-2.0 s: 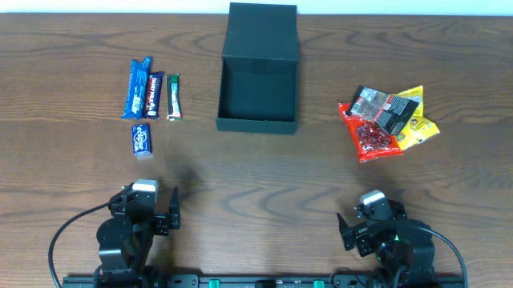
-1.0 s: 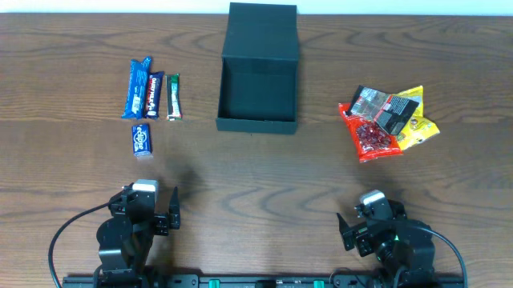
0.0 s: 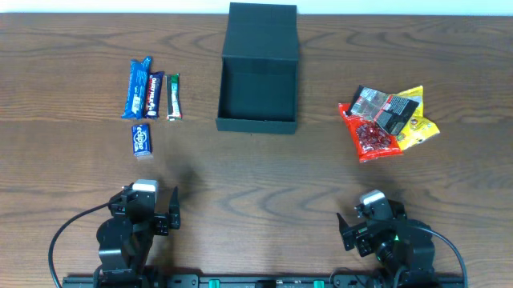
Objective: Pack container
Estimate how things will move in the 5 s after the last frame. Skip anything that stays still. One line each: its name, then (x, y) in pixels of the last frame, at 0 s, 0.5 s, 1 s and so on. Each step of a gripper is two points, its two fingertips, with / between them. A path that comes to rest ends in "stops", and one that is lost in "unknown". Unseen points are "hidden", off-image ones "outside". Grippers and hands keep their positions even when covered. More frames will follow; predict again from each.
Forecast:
dark green box with open lid: (259, 70) (259, 70) (259, 70) (259, 70) (259, 70) (259, 70) (259, 70) (268, 76) (267, 85) (263, 94) (261, 103)
robot's right gripper: (339, 215)/(377, 198) (340, 211)/(378, 194) (324, 195)/(353, 182) (329, 186)/(345, 190) (325, 137)/(355, 149) (288, 97)/(324, 101) (291, 111)/(315, 112) (308, 120)/(308, 120) (305, 134)/(305, 134) (300, 144)/(300, 144) (299, 154)/(299, 154)

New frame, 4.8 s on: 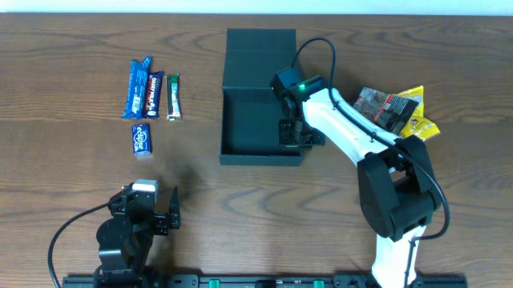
dark green box with open lid: (261, 99) (262, 109) (264, 115) stops
robot's right gripper: (299, 150)/(299, 150) (301, 160)/(301, 160) (303, 171)/(303, 171) (284, 163)/(319, 161) (336, 101)/(382, 102) (363, 100)/(395, 89) (369, 117)/(396, 106) (373, 123)/(399, 114) (380, 122)/(386, 120) (378, 116)/(378, 116) (347, 67)/(347, 67)

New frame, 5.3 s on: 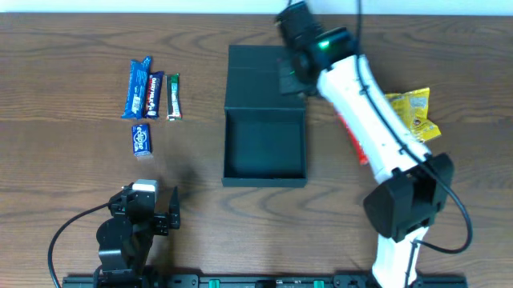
black snack packet: hidden (245, 114) (251, 125) (252, 141) (252, 152) (252, 154) (251, 154) (251, 154) (249, 154) stops
robot's right gripper: (294, 84)/(294, 84) (255, 117)/(255, 117) (263, 122)/(263, 122) (269, 142)/(269, 142) (263, 158)/(263, 158) (260, 153)/(260, 153) (256, 138)/(257, 139) (238, 122)/(261, 129) (246, 137)/(246, 137) (240, 149)/(240, 149) (238, 146)/(238, 146)

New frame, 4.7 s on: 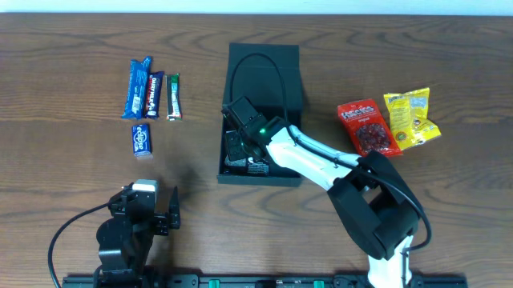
yellow snack packet: (411, 118) (411, 118) (411, 118) (411, 118) (411, 118) (411, 118) (411, 118) (411, 118) (411, 108) (411, 90) (410, 72)
robot's right gripper: (236, 146)/(236, 146) (243, 131)/(244, 131) (294, 143)/(309, 141) (301, 171)/(308, 170) (302, 171)/(313, 169) (288, 127)/(318, 121) (371, 89)/(407, 92) (423, 109)/(448, 125) (406, 111)/(424, 124) (412, 106)/(412, 106) (402, 64)/(403, 64)

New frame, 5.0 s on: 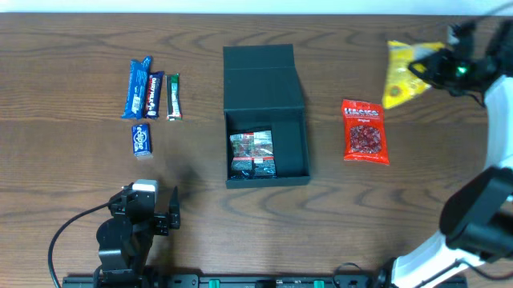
yellow snack packet: (410, 72) (337, 104) (278, 129) (279, 139) (282, 148) stops
robot's right gripper: (402, 64)/(403, 64) (289, 96)/(289, 96) (276, 122)/(277, 122) (280, 131)/(280, 132) (266, 122)/(292, 134) (282, 133)/(282, 133) (293, 151)/(293, 151) (295, 158)/(295, 158) (290, 129)/(290, 129) (291, 137)/(291, 137) (295, 134)/(295, 134)

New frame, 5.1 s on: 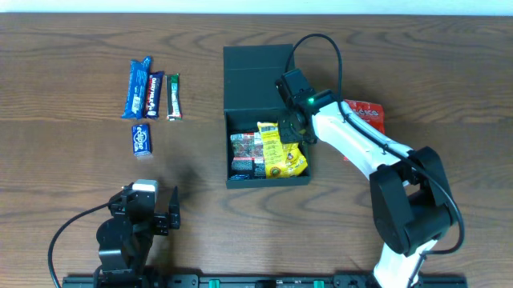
red candy packet: (365, 132) (365, 132) (365, 132) (365, 132) (365, 132) (364, 132) (363, 123) (348, 92) (302, 107) (272, 133) (263, 141)
robot's right gripper: (295, 133)/(295, 133) (297, 127)/(297, 127) (364, 87)/(364, 87) (365, 101)/(398, 105) (350, 117)/(386, 120) (347, 128)/(381, 130) (354, 127)/(371, 128) (358, 69)/(368, 69) (276, 99)/(286, 97) (249, 143)/(260, 141) (242, 141)/(254, 139)

